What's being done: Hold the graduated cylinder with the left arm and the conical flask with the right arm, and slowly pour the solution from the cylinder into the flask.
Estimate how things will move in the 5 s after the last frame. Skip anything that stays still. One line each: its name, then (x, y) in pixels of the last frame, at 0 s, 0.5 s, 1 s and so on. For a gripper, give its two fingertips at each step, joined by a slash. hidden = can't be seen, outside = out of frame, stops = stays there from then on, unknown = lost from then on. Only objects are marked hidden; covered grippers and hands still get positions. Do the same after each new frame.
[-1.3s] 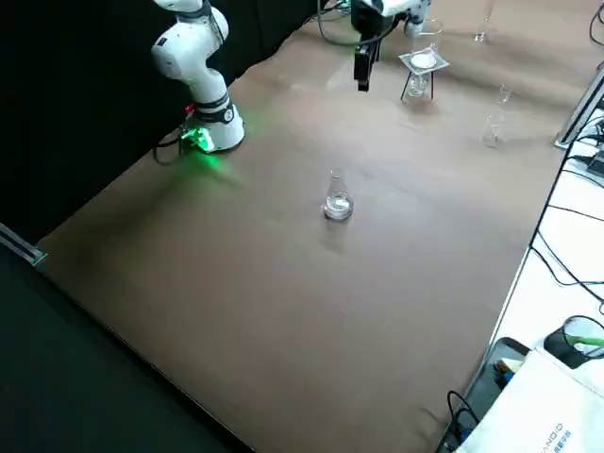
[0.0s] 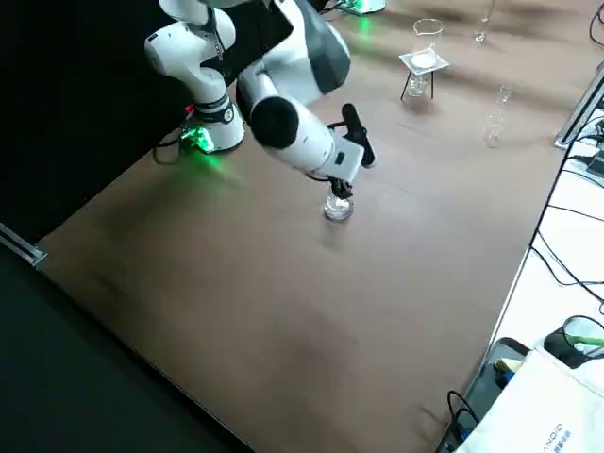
glass graduated cylinder: (485, 18) (485, 18) (485, 18) (485, 18) (485, 18) (485, 18) (485, 18) (484, 17) (489, 12) (493, 8) (495, 5)
robot's left gripper: outside outside outside outside/(505, 4) (485, 1)/(500, 7) (486, 2)/(496, 7) (486, 4)/(494, 7) (486, 4)/(493, 7) outside outside outside
robot's right gripper: (348, 185)/(335, 152) (346, 208)/(326, 180) (344, 225)/(321, 204) (341, 228)/(316, 211) (340, 226)/(316, 211) (342, 223)/(318, 209) (344, 221)/(319, 209) (349, 216)/(324, 204) (352, 214)/(326, 202) stops

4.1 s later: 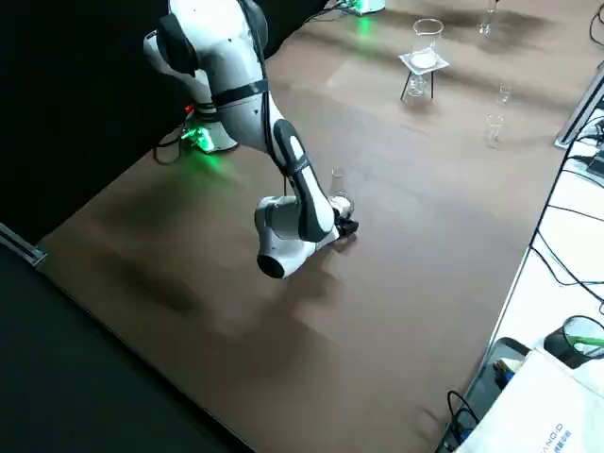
glass conical flask: (340, 196) (341, 196) (343, 195) (347, 195) (349, 195) (349, 195) stops
glass graduated cylinder: (490, 10) (494, 7) (492, 5) (479, 5) (472, 5) (468, 5) (465, 6) (463, 7) (461, 8) stops
robot's left gripper: outside outside outside outside outside (456, 6)/(464, 10) (453, 7)/(461, 11) (457, 9)/(466, 13) (454, 13)/(463, 16) stops
robot's right gripper: (352, 213)/(327, 201) (354, 212)/(329, 200) (354, 213)/(330, 199) (356, 215)/(332, 201) (363, 211)/(339, 197) (366, 209)/(342, 196) stops

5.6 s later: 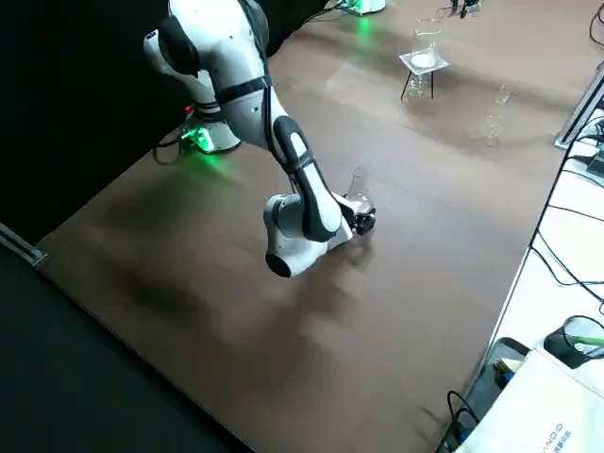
glass conical flask: (358, 195) (365, 173) (373, 151) (381, 130) (389, 113) (398, 96) (405, 79) (411, 66) (417, 53) hidden hidden
robot's left gripper: (456, 15)/(465, 17) (457, 13)/(465, 16) (455, 12)/(463, 14) (456, 8)/(464, 11) (455, 8)/(463, 10) (454, 8)/(462, 10) (456, 4)/(463, 7) (459, 1)/(467, 3) stops
robot's right gripper: (373, 211)/(348, 198) (379, 197)/(353, 184) (383, 180)/(355, 167) (388, 161)/(359, 146) (393, 140)/(364, 126) (397, 127)/(368, 111) (400, 116)/(372, 100) (405, 107)/(377, 91) (412, 97)/(384, 82) (416, 88)/(388, 73) (419, 79)/(392, 63)

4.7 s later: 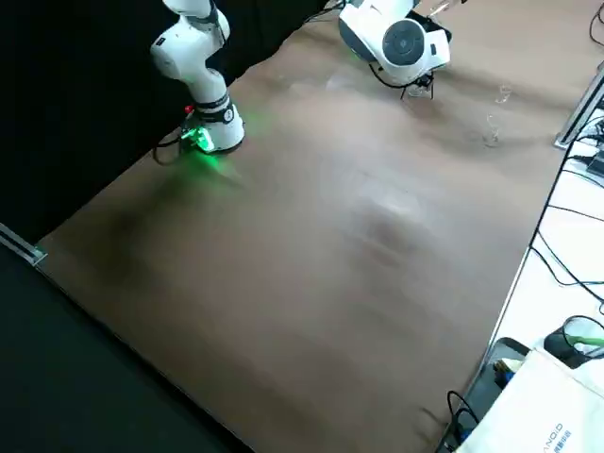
glass graduated cylinder: (450, 2) hidden hidden hidden hidden (498, 3) (496, 7) (494, 11) (492, 15) (491, 19) (490, 22)
robot's left gripper: (458, 1)/(466, 3) outside outside outside outside outside outside outside (491, 4)/(499, 5) (489, 8)/(497, 9) (488, 9)/(499, 12)
robot's right gripper: (418, 83)/(390, 68) (423, 76)/(396, 60) (427, 65)/(401, 51) (428, 59)/(402, 45) (429, 54)/(403, 40) (426, 52)/(402, 37) (426, 48)/(403, 32) (427, 42)/(404, 26) (426, 37)/(403, 22) (424, 37)/(400, 24) (422, 38)/(399, 26)

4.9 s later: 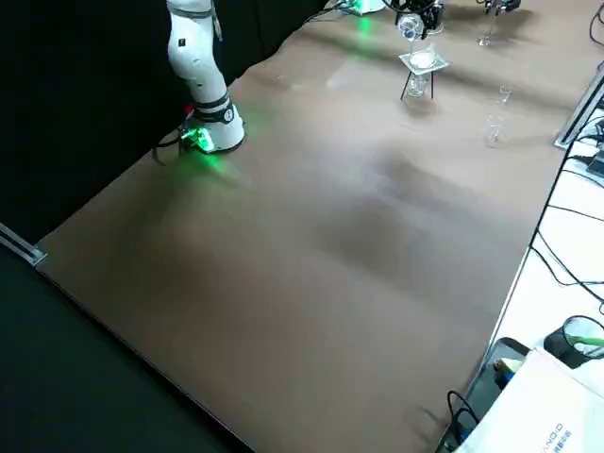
robot's left gripper: (489, 8)/(498, 10) (486, 9)/(504, 13) (486, 7)/(508, 11) outside outside outside outside outside outside outside outside

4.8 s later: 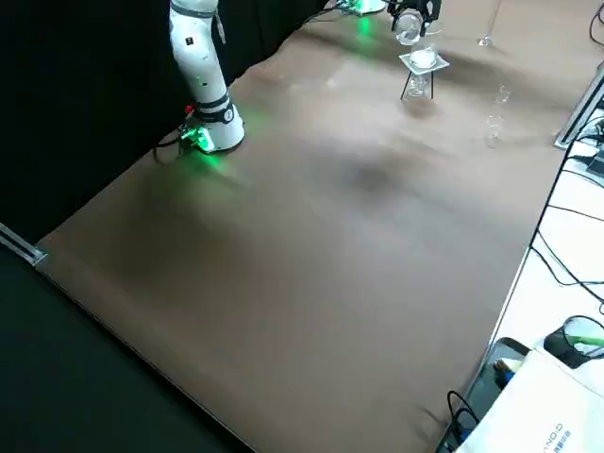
glass conical flask: (412, 26) (412, 26) (412, 26) (412, 27) (412, 27) (412, 26) (413, 25) (415, 24) (416, 23) (420, 24) (424, 26)
robot's right gripper: (421, 36)/(396, 31) (421, 34)/(396, 29) (422, 34)/(396, 30) (422, 35)/(396, 31) (421, 36)/(395, 32) (421, 34)/(396, 31) (421, 34)/(396, 31) (419, 37)/(395, 32) (424, 35)/(400, 28) (423, 32)/(401, 22) (432, 31)/(409, 18)

